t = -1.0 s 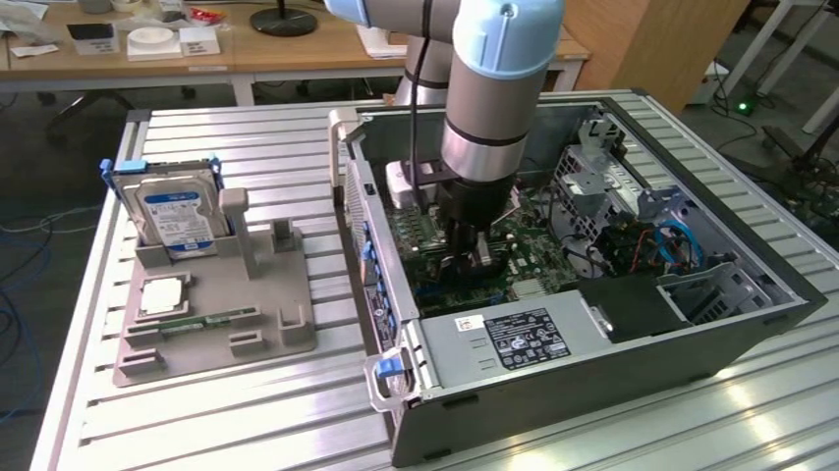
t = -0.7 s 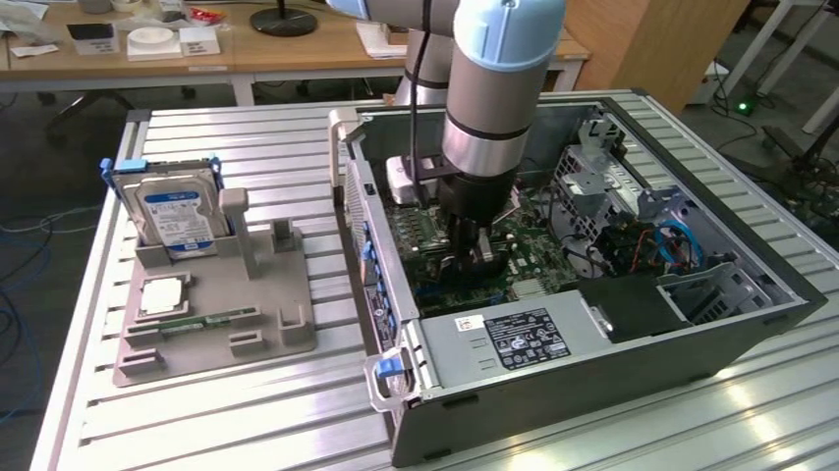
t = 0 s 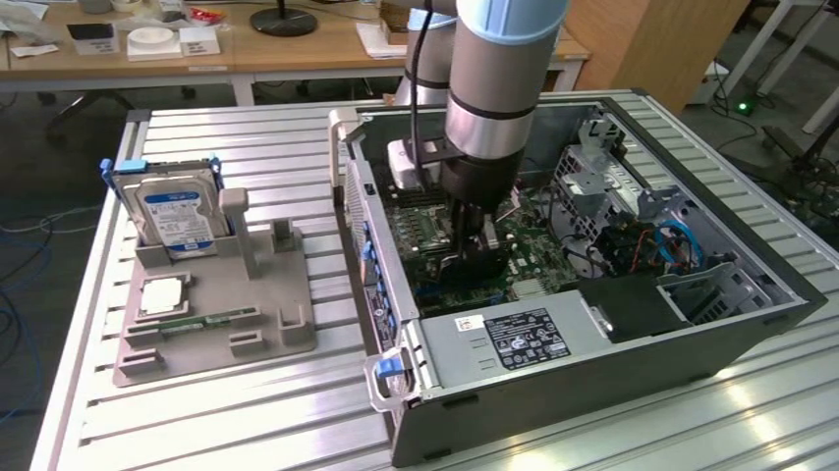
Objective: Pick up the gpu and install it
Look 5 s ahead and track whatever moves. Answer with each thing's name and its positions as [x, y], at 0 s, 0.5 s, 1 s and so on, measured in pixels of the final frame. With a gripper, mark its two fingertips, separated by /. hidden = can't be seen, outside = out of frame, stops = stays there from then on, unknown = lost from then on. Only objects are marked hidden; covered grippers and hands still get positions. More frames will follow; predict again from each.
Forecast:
gripper: [457, 251]/[463, 266] [460, 242]/[467, 258] [461, 243]/[466, 255] [464, 249]/[464, 249] [464, 249]/[464, 249] [464, 249]/[464, 249] [459, 250]/[459, 250] [448, 252]/[448, 252] [442, 254]/[442, 254] stops

